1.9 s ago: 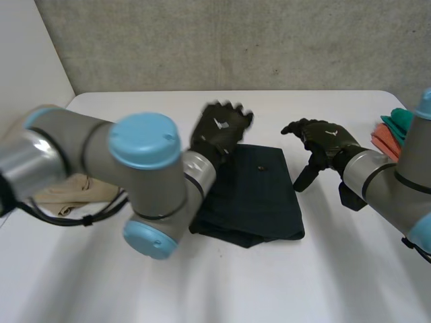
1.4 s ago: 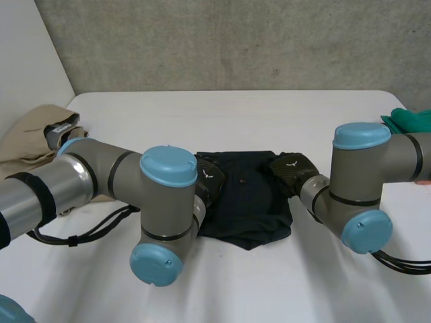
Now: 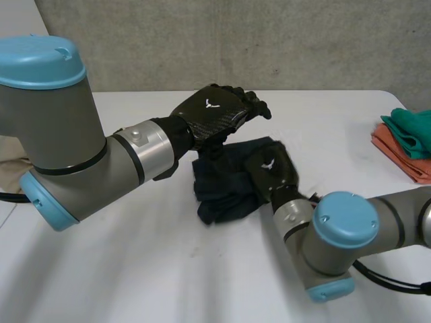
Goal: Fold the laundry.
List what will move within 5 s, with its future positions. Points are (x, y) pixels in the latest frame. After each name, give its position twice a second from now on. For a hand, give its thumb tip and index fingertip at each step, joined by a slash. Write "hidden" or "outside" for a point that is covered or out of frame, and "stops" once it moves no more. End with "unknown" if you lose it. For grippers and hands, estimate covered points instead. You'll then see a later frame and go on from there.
dark navy shorts: (238, 179) (341, 91) (400, 90) (409, 121) stops
khaki shorts: (54, 163) (54, 163) (54, 163) (54, 163) (54, 163) (61, 158) (71, 152) (178, 158) (221, 190) (219, 190) (227, 192)
left robot hand: (227, 172)/(269, 116) (224, 162)/(263, 106) (221, 163)/(256, 106) (218, 161)/(254, 103) (189, 133)/(215, 70) (137, 119)/(154, 69) (82, 111)/(91, 77) (187, 127)/(201, 81) (183, 183)/(207, 123) (130, 207)/(147, 169) (143, 197)/(158, 159)
right robot hand: (256, 188)/(247, 160) outside outside outside outside outside (323, 218)/(295, 163) (349, 201)/(329, 142) (333, 209)/(313, 145) (290, 224)/(269, 173) (302, 198)/(284, 154)

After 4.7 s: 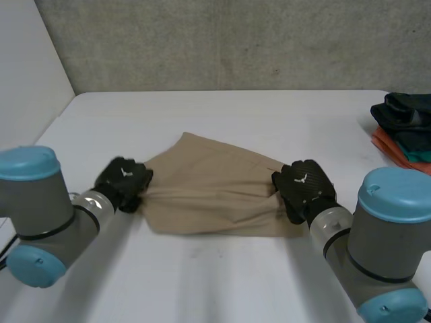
khaki shorts: (220, 190) (231, 192) (242, 195) (240, 182) (238, 167) (241, 163) (241, 57) (228, 137) (236, 202) (238, 199) (240, 196)
left robot hand: (135, 206)/(150, 176) (146, 193)/(162, 151) (158, 179)/(175, 127) (141, 152)/(157, 104) (122, 123)/(136, 82) (115, 106)/(128, 71) outside (157, 161)/(169, 123) (139, 270)/(162, 234) (154, 230)/(176, 188) (170, 190)/(189, 142)
right robot hand: (291, 215)/(275, 178) (307, 190)/(289, 143) (323, 165)/(303, 107) (342, 144)/(320, 92) (361, 123)/(338, 78) (367, 112)/(344, 76) outside (304, 153)/(293, 125) (324, 242)/(308, 220) (327, 239)/(311, 206) (331, 236)/(313, 191)

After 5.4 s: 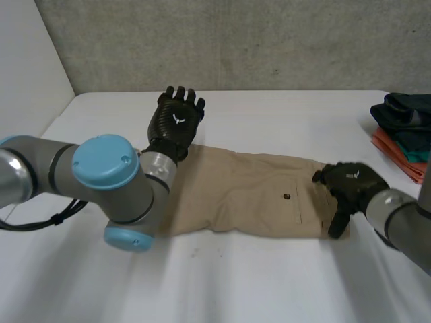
khaki shorts: (242, 194) (255, 194) (259, 200) (228, 205) (229, 206) (230, 207) (230, 205) (242, 194) (272, 169) (314, 92) (422, 69)
left robot hand: (183, 155)/(201, 101) (185, 166)/(205, 110) (166, 155)/(181, 87) (135, 137)/(143, 64) (175, 195)/(185, 135) (207, 202)/(230, 145) (221, 169)/(266, 103) (221, 179)/(272, 114) (217, 178)/(267, 111) (214, 173)/(265, 105) (211, 165)/(261, 94)
right robot hand: (334, 233)/(315, 178) (352, 217)/(342, 187) (317, 172)/(296, 143) (210, 203)/(168, 146) (245, 219)/(217, 167) (272, 222)/(251, 166) (266, 218)/(246, 159) (257, 211)/(243, 168) (290, 175)/(280, 141) (337, 79)/(331, 47) outside

